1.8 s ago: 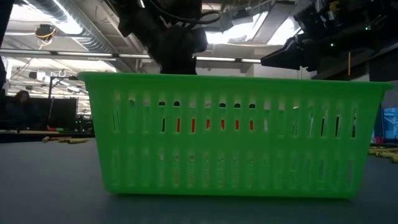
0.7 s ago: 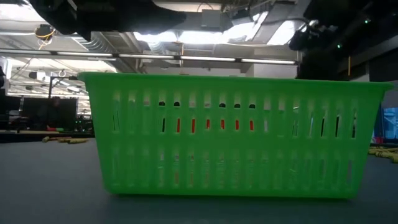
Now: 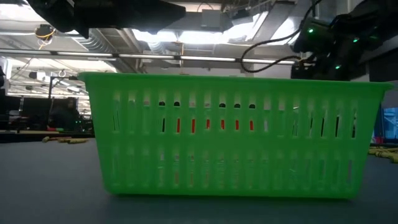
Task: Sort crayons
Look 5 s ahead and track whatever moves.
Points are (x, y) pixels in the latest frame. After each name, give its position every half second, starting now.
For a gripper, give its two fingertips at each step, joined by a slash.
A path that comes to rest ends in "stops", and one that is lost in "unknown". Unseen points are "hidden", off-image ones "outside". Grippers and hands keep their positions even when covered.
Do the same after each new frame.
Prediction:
yellow-wrapped green crayon: hidden hidden hidden hidden hidden hidden hidden (273, 36) (262, 36) (243, 36) (234, 156)
robot's left gripper: (185, 13)/(184, 10) (185, 19)/(185, 16) (185, 19)/(185, 16) (185, 19)/(185, 16) (185, 19)/(185, 16) (185, 19)/(185, 16) (185, 15)/(184, 12) (179, 11)/(176, 6) (174, 3)/outside outside outside
robot's right gripper: (306, 123)/(307, 124) (296, 143)/(297, 142) (297, 146)/(297, 146) (290, 134)/(290, 134) (291, 143)/(290, 143) (293, 149)/(293, 149) (286, 118)/(286, 118) (268, 56)/(267, 57) (255, 11)/(254, 13) (232, 13)/(230, 16) (231, 39)/(224, 53)

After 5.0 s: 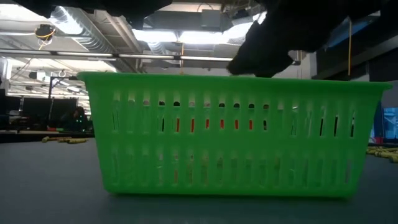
yellow-wrapped green crayon: hidden hidden hidden hidden hidden hidden hidden (252, 49) (248, 35) (242, 78) (236, 180)
robot's right gripper: (235, 37)/(227, 53) (285, 16)/(276, 29) (288, 82)/(288, 83) (295, 115)/(298, 116) (295, 140)/(297, 141) (297, 147)/(297, 147) (287, 124)/(287, 124) (253, 68)/(253, 69) outside/(227, 3) (222, 6)/(218, 13) outside/(242, 7)

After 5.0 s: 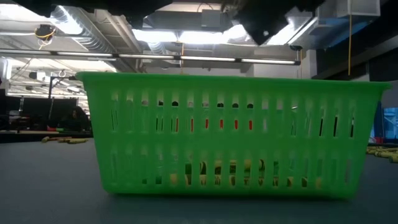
robot's right gripper: outside/(242, 7) (285, 22)/(274, 34) (300, 90)/(298, 93) (319, 117)/(321, 117) (333, 144)/(333, 142) (327, 145)/(326, 143) (328, 149)/(327, 148) (321, 138)/(321, 138) (281, 94)/(281, 95) (241, 28)/(240, 29) outside

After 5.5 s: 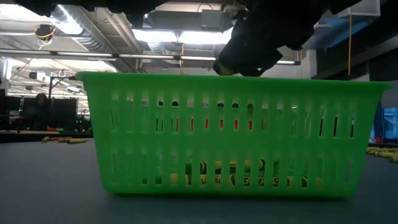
yellow-wrapped green crayon: (241, 95) (244, 120) (247, 146) (250, 171) stops
yellow-wrapped green crayon: hidden hidden hidden hidden hidden hidden hidden hidden (244, 25) (244, 68) (215, 171)
robot's right gripper: (219, 42)/(215, 52) outside/(246, 23) (312, 15)/(294, 32) (336, 80)/(329, 84) (342, 121)/(336, 121) (343, 145)/(331, 141) (337, 147)/(336, 147) (305, 111)/(304, 111) outside (251, 15)/(250, 17) (252, 22)/(251, 24)

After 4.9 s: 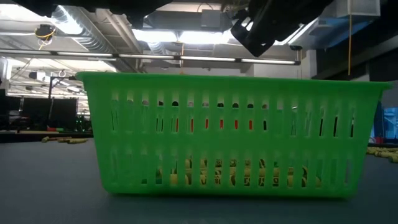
yellow-wrapped green crayon: hidden hidden hidden hidden hidden hidden hidden hidden hidden (274, 70) (259, 60)
robot's right gripper: (253, 21)/(252, 22) outside/(249, 9) (282, 48)/(276, 54) (294, 83)/(293, 85) (310, 107)/(312, 107) (323, 120)/(325, 119) (330, 141)/(330, 141) (324, 147)/(325, 147) (309, 133)/(309, 133) (275, 86)/(275, 87) (247, 27)/(247, 28)

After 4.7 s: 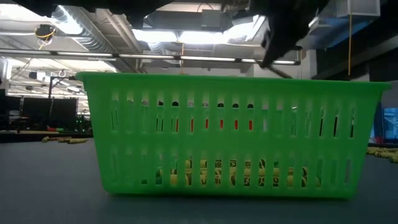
yellow-wrapped green crayon: (274, 70) (249, 54) (233, 119) (225, 164) stops
robot's left gripper: outside outside outside outside outside (177, 1)/outside (179, 8)/(178, 1) stops
robot's right gripper: (264, 59)/(263, 60) (233, 23)/(232, 25) (222, 21)/(220, 25) outside/(238, 30) (282, 15)/(272, 27) (297, 60)/(296, 65) (329, 108)/(331, 107) (350, 138)/(349, 134) (355, 149)/(353, 146) (340, 141)/(340, 141) (310, 107)/(310, 107)

